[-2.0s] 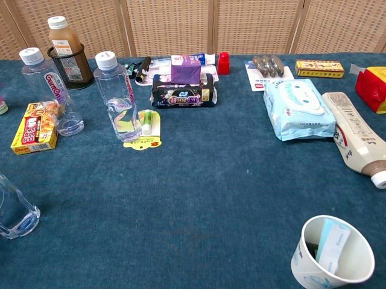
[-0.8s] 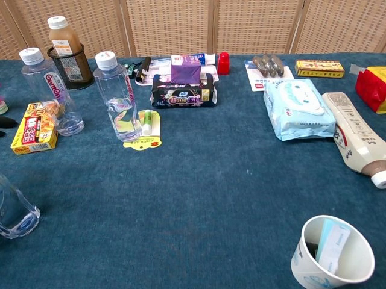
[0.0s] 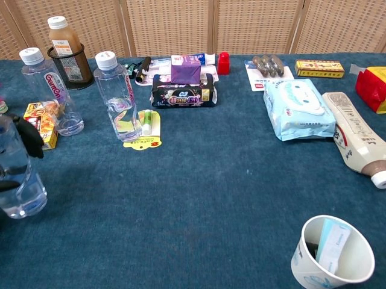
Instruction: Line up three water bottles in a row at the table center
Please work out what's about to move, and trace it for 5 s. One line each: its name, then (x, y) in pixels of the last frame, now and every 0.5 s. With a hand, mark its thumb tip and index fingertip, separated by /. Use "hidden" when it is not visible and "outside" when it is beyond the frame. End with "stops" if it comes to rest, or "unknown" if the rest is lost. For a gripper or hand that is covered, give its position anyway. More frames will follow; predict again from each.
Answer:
clear water bottle with white cap: (11, 164) (72, 98) (200, 95) (259, 136) (262, 139) (263, 143) stops
five-fingered robot hand: (19, 184)/(42, 144) (89, 124)/(107, 85) (214, 124)/(232, 85) (279, 145)/(294, 111) (272, 134)/(290, 65) (267, 110)/(287, 23) (200, 55)/(212, 0) (97, 45)/(107, 5) (62, 72)/(73, 14) (78, 87)/(92, 20) (97, 104)/(109, 37)

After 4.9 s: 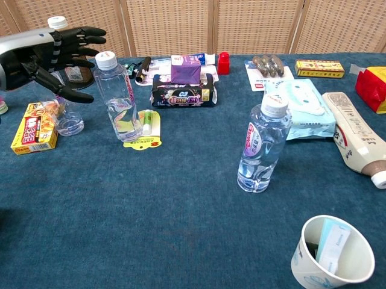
clear water bottle with white cap: (117, 98) (117, 98) (117, 98) (119, 93) (125, 85) (144, 124) (169, 140) (185, 143) (190, 144) stops
five-fingered robot hand: (93, 100)/(106, 33) (105, 114)/(115, 51) (112, 117)/(119, 64) (114, 107)/(122, 66) (117, 100)/(128, 58) (132, 138)/(147, 88) (157, 153)/(172, 104) (171, 157)/(188, 109) (167, 153)/(188, 88) (120, 120)/(153, 37) (48, 77)/(68, 11)

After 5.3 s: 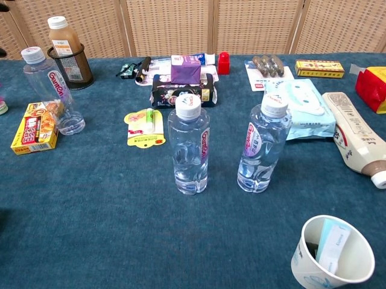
clear water bottle with white cap: (54, 92) (54, 92) (55, 92) (57, 91) (66, 99) (93, 125) (116, 142) (124, 147) (119, 145) (111, 142) (110, 141)
five-fingered robot hand: (6, 54)/(9, 9) outside (54, 99)/(49, 52) (74, 93)/(74, 62) (83, 100)/(90, 87) (111, 131)/(123, 120) (134, 148)/(147, 137) (143, 155)/(159, 136) (137, 161)/(153, 118) (123, 167)/(135, 96) (80, 158)/(94, 77)

